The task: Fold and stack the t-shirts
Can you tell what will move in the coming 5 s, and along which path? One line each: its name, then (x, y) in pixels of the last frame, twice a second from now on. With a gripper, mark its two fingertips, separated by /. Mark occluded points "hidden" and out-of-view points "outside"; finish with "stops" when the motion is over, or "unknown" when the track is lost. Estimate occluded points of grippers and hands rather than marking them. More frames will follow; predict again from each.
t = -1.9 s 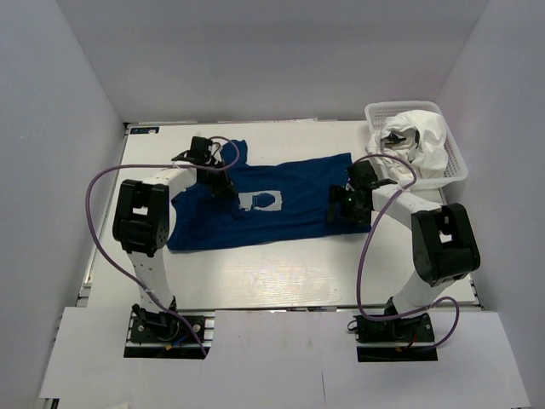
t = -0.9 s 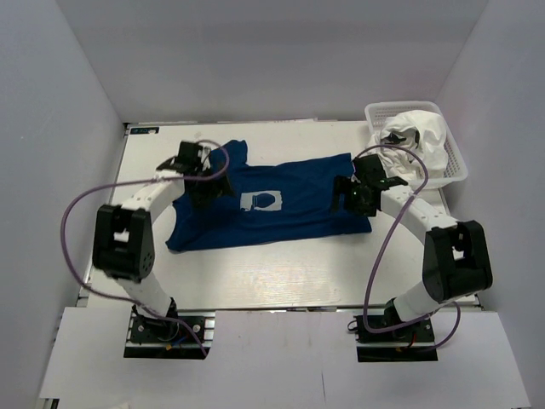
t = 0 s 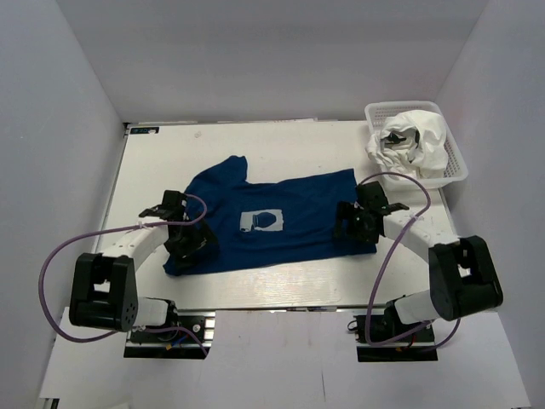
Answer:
dark blue t-shirt: (265, 222) (265, 223) (266, 223) (266, 223) (266, 223) (266, 222) (265, 221) (265, 224) (267, 234) stops
robot's left gripper: (195, 263)/(218, 246) (193, 153)/(220, 145) (218, 149)/(236, 154) (229, 160)/(241, 166) (235, 165)/(235, 165) (233, 167)/(233, 167) (233, 162)/(233, 162) (227, 174)/(227, 174) (222, 219)/(222, 219) (200, 243)/(227, 235) (218, 221)/(243, 214)
robot's right gripper: (333, 235)/(357, 239) (332, 170)/(358, 173) (332, 156)/(358, 157) (334, 163)/(359, 163) (331, 163)/(355, 164) (333, 172)/(355, 175) (342, 174)/(342, 174) (349, 177)/(349, 177) (351, 193)/(351, 193) (348, 212)/(374, 218) (324, 188)/(347, 191)

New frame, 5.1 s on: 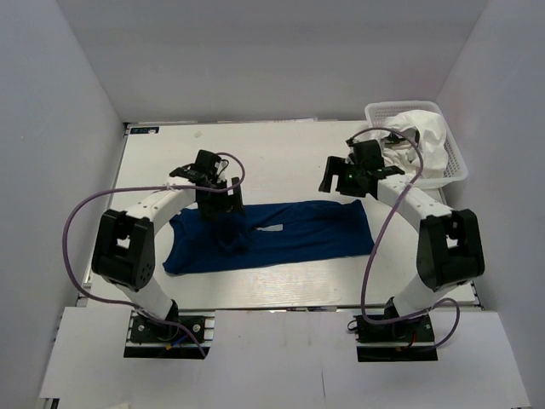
dark blue t-shirt: (268, 237) (268, 237) (268, 237) (268, 237) (268, 237) (268, 237) (268, 241) (268, 243) (267, 244) (264, 233) (280, 204)
robot's left gripper: (219, 221)/(245, 214) (230, 214)/(255, 211) (234, 220)/(256, 218) (227, 255)/(242, 254) (214, 237)/(242, 231) (225, 226)/(252, 223) (218, 261)/(244, 255) (214, 241)/(241, 235) (208, 244)/(235, 237) (206, 245)/(232, 235) (232, 161)/(253, 151)
robot's right gripper: (320, 189)/(343, 192) (319, 211)/(341, 213) (327, 231)/(351, 234) (329, 226)/(353, 229) (326, 199)/(351, 199) (283, 198)/(305, 195) (285, 228)/(306, 223) (306, 233)/(330, 227) (321, 220)/(346, 224) (328, 201)/(349, 209) (321, 232)/(344, 234)

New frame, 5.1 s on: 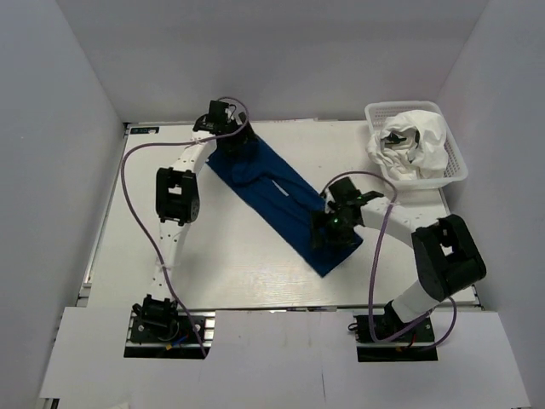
dark blue t-shirt: (284, 199) (294, 194) (294, 194) (294, 194) (287, 193) (279, 193) stops
robot's left gripper: (241, 153)/(260, 141) (275, 133)/(286, 121) (266, 95)/(280, 86) (278, 139)/(295, 131) (274, 142)/(291, 134) (274, 135)/(289, 126) (227, 120)/(251, 108) (183, 231)/(210, 217) (184, 234)/(211, 220) (187, 234)/(215, 220) (190, 236)/(218, 223)
robot's right gripper: (311, 250)/(334, 248) (276, 263)/(286, 251) (289, 211)/(312, 207) (298, 223)/(320, 221) (290, 251)/(309, 241) (280, 254)/(296, 240) (272, 246)/(290, 227) (271, 256)/(284, 242) (276, 257)/(280, 252) (276, 247)/(276, 247) (301, 263)/(301, 263)

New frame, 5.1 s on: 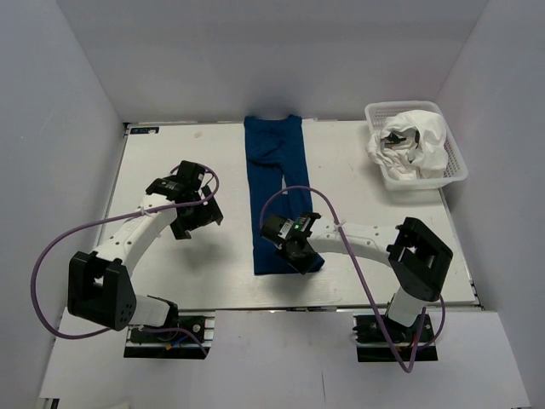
dark blue t-shirt: (280, 196) (280, 197) (280, 197) (280, 197) (280, 197) (280, 197) (280, 197) (280, 197) (282, 199) (281, 192) (280, 180)
robot's left gripper: (191, 236)/(218, 223) (192, 237)/(219, 224) (194, 237)/(221, 224) (194, 238)/(222, 225) (200, 241)/(227, 230) (231, 272)/(257, 266) (248, 280)/(268, 277) (257, 279)/(259, 279) (254, 281)/(254, 281) (261, 266)/(261, 266) (263, 217)/(263, 217)
robot's right gripper: (306, 268)/(306, 268) (299, 268)/(299, 268) (286, 252)/(286, 252) (282, 262)/(283, 261) (265, 260)/(285, 242) (302, 261)/(325, 256) (308, 271)/(319, 270) (314, 273)/(314, 273) (320, 274)/(320, 274) (317, 268)/(317, 268) (307, 214)/(307, 214)

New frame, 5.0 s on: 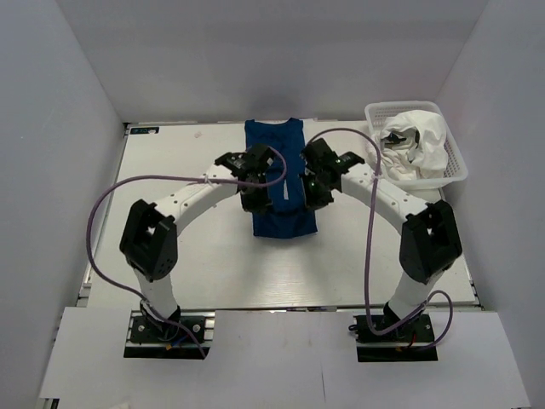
dark blue t-shirt: (280, 180) (279, 173) (279, 171) (279, 170) (279, 170) (279, 170) (279, 170) (279, 170) (279, 170) (282, 180) (288, 202)
robot's left gripper: (262, 213)/(262, 213) (256, 177)/(256, 177) (255, 177)/(255, 177) (255, 180)/(256, 179) (233, 171)/(258, 161) (213, 205)/(240, 196) (210, 210)/(237, 201) (230, 214)/(255, 206) (247, 218)/(260, 214) (255, 218)/(255, 218) (251, 228)/(251, 228)
robot's right gripper: (307, 210)/(307, 210) (301, 170)/(301, 170) (304, 170)/(304, 170) (299, 170)/(299, 170) (290, 162)/(313, 163) (257, 180)/(276, 175) (255, 164)/(274, 163) (295, 173)/(317, 174) (303, 209)/(317, 210) (309, 213)/(309, 213) (319, 226)/(319, 226)

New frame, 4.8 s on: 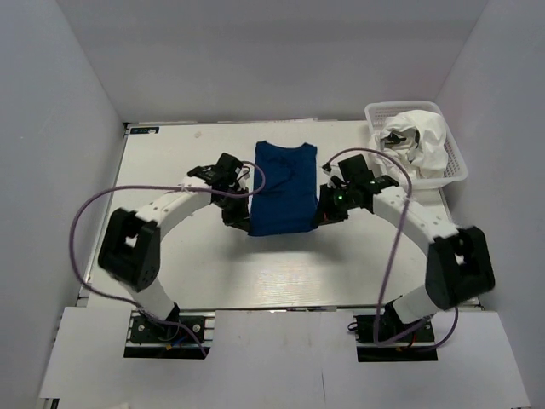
dark blue t-shirt: (284, 190) (291, 217) (296, 214) (296, 214) (293, 212) (287, 212) (286, 211) (286, 205) (285, 199) stops
robot's left gripper: (251, 230)/(251, 230) (256, 212)/(256, 212) (271, 181)/(271, 181) (279, 180)/(279, 180) (270, 179)/(270, 179) (254, 189)/(254, 189) (256, 180)/(256, 180) (259, 174)/(259, 174) (253, 167)/(273, 159) (254, 160)/(277, 151) (274, 179)/(293, 169)
robot's right gripper: (313, 223)/(313, 223) (321, 221)/(321, 221) (333, 210)/(333, 210) (334, 203)/(334, 203) (325, 196)/(325, 196) (320, 202)/(320, 202) (319, 200)/(319, 200) (317, 189)/(317, 189) (312, 176)/(331, 184) (303, 176)/(320, 180) (299, 183)/(311, 188)

